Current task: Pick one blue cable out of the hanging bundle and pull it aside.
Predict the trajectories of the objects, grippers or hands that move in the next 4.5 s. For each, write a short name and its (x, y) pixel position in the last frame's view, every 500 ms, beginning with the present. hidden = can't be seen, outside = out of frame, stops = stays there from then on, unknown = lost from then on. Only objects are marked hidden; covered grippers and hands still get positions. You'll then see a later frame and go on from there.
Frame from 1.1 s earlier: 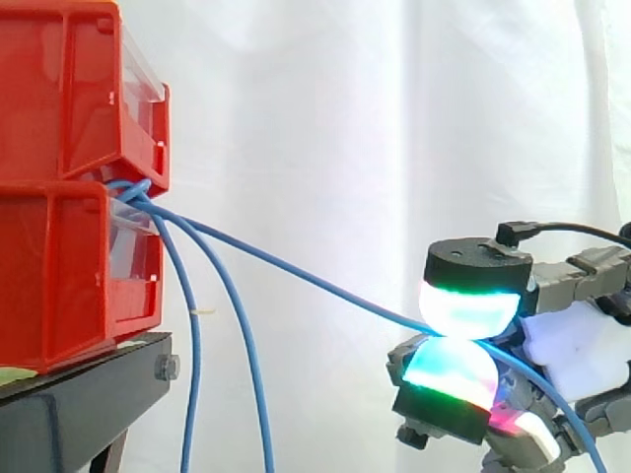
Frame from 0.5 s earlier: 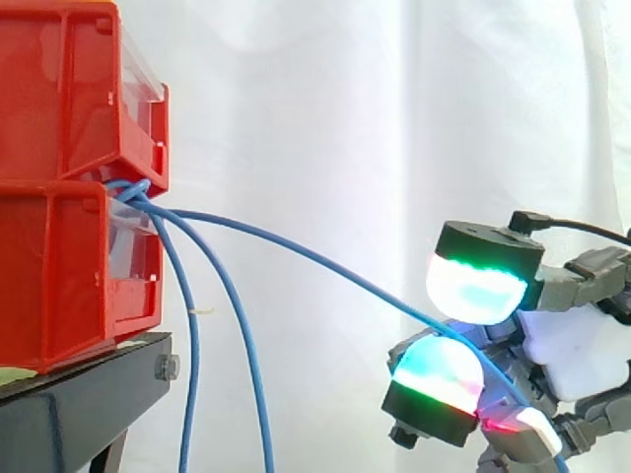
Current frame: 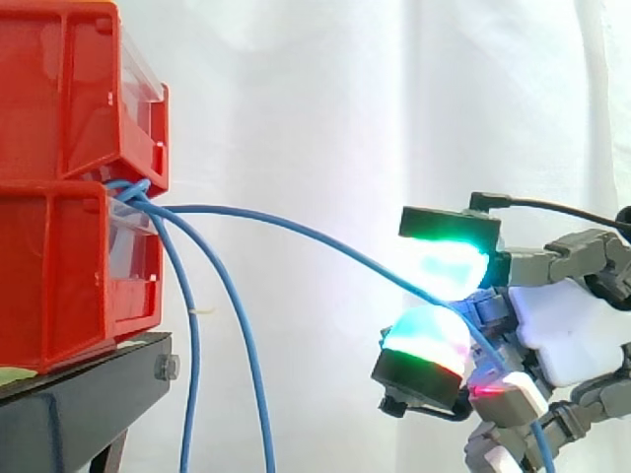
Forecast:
blue cable: (381, 271) (381, 280) (381, 287) (383, 289) (385, 286) stops
robot's hand: (520, 345) (526, 342) (528, 345) (536, 339) (544, 335) (546, 336) (550, 338) stops

